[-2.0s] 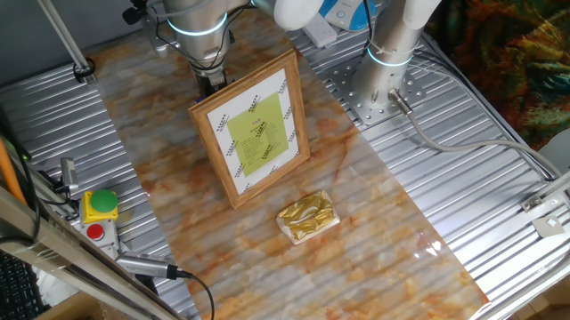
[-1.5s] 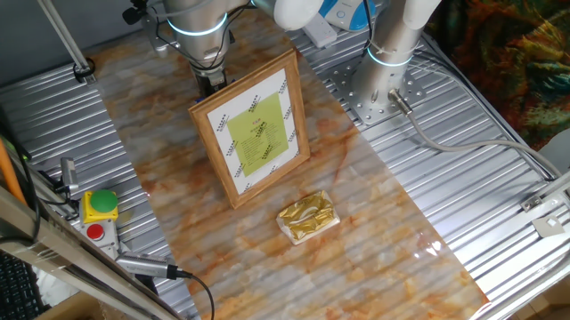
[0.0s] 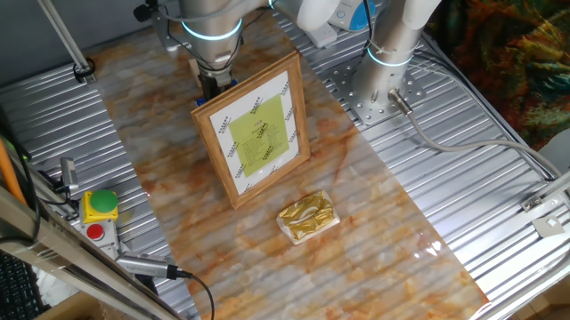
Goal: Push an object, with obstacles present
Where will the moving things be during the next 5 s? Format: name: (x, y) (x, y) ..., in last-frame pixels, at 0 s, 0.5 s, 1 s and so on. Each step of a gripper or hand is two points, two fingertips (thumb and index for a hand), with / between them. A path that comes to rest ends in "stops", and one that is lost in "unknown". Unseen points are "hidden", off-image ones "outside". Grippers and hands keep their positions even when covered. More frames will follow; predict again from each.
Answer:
gripper: (217, 116)/(217, 115) (217, 115)/(217, 114) (217, 115)/(217, 114) (217, 115)/(217, 114) (217, 115)/(217, 114) (201, 89)/(201, 89) (190, 74)/(190, 74) (192, 74)/(192, 74) (204, 72)/(204, 72) (218, 69)/(218, 69) (224, 67)/(224, 67)

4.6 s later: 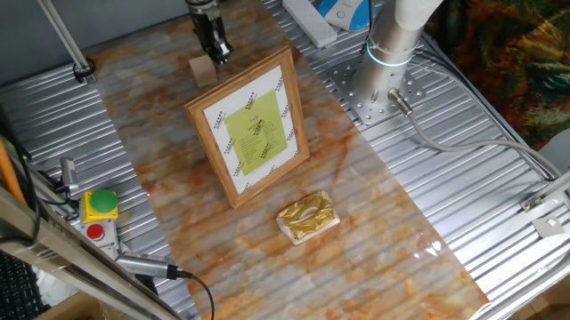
gripper: (219, 68)/(219, 68) (227, 67)/(227, 67) (229, 68)/(229, 68) (241, 69)/(241, 69) (251, 72)/(251, 72) (256, 77)/(256, 77) (259, 81)/(259, 81) stops

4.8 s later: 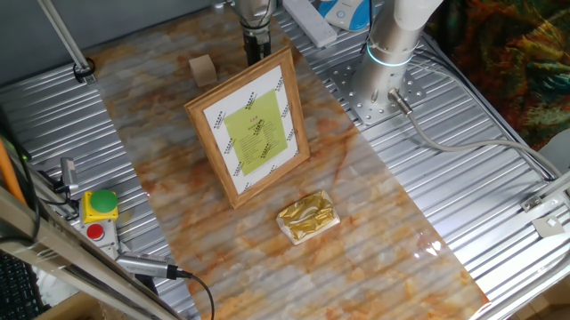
gripper: (260, 85)/(260, 85) (261, 84)/(261, 84) (261, 84)/(261, 84) (261, 84)/(261, 84) (258, 72)/(258, 72) (254, 66)/(254, 66) (252, 61)/(252, 61) (251, 56)/(251, 56) (247, 52)/(247, 52) (240, 50)/(240, 50) (235, 51)/(235, 51)

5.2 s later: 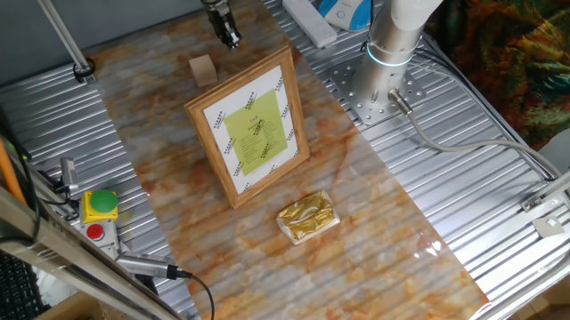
small wooden block: (203, 70) (203, 70) (203, 70) (203, 70) (203, 70) (202, 70) (199, 70) (198, 71) (194, 74) (191, 76) (189, 77)
human hand: outside outside outside outside outside outside outside outside (34, 274)/(50, 284) (49, 281)/(64, 284) (48, 283)/(59, 283)
gripper: (232, 52)/(232, 52) (229, 55)/(229, 55) (224, 58)/(224, 58) (221, 60)/(221, 60) (217, 61)/(217, 61) (214, 62)/(214, 62) (210, 64)/(210, 64) (209, 65)/(209, 65) (206, 68)/(206, 68) (203, 71)/(203, 71) (202, 74)/(202, 74)

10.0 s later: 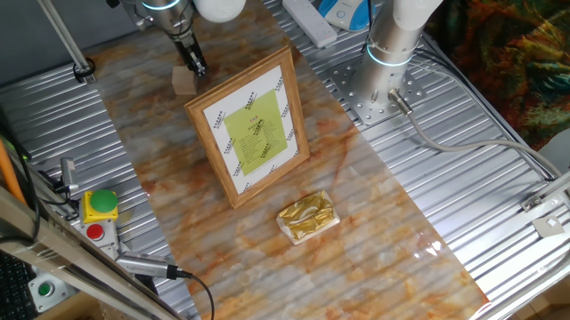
small wooden block: (184, 80) (183, 80) (176, 80) (169, 81) (163, 82) (161, 83) (159, 84) (157, 85) (153, 87) (147, 90) (142, 95)
gripper: (200, 77)/(200, 77) (198, 76)/(198, 76) (189, 75)/(189, 75) (181, 75)/(181, 75) (175, 75)/(175, 75) (170, 76)/(170, 76) (171, 76)/(171, 76) (169, 78)/(169, 78) (161, 79)/(161, 79) (156, 80)/(156, 80) (150, 84)/(150, 84)

